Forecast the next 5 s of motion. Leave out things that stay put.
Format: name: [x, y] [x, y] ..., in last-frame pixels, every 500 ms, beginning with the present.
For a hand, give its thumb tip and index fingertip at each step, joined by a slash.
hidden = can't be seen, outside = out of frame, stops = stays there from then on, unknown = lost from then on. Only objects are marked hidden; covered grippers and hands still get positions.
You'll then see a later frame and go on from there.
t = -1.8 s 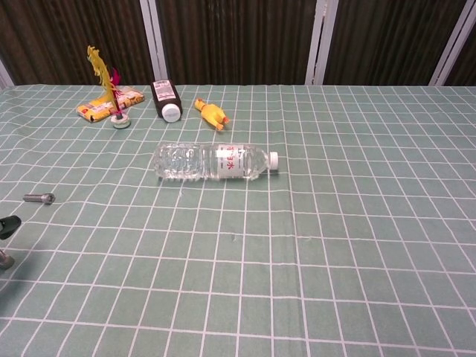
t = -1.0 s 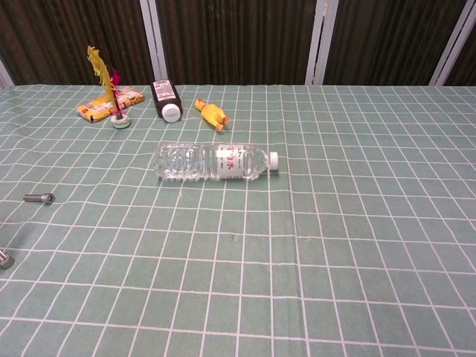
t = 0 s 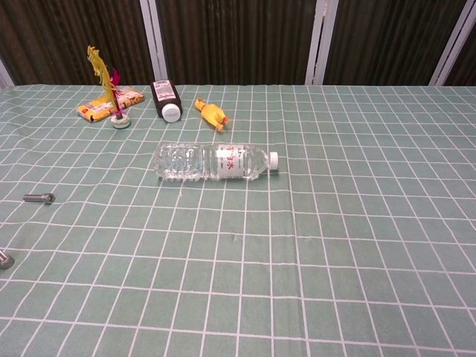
left robot hand: outside outside outside outside outside outside [0, 219]/[0, 210] [0, 216]/[10, 199] [8, 169]/[23, 151] [31, 182]/[39, 172] [22, 192]/[27, 184]

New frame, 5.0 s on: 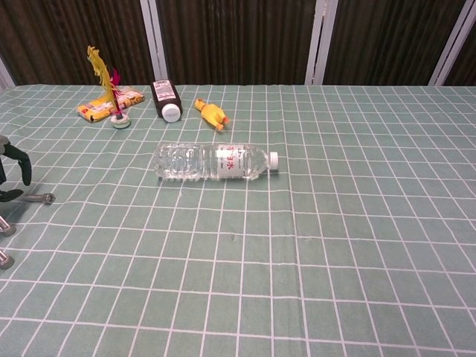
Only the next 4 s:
steel socket-head bolt: [39, 199] [39, 199] [39, 198] [40, 196] [35, 193] [27, 188] [25, 189] [25, 193] [25, 194]
left robot hand: [22, 192]/[27, 184] [26, 201]/[32, 193] [27, 204]/[31, 194] [28, 202]/[28, 193] [21, 194]/[21, 186] [14, 187]/[15, 178] [13, 187]/[16, 178] [17, 189]/[20, 179] [21, 190]/[35, 173]

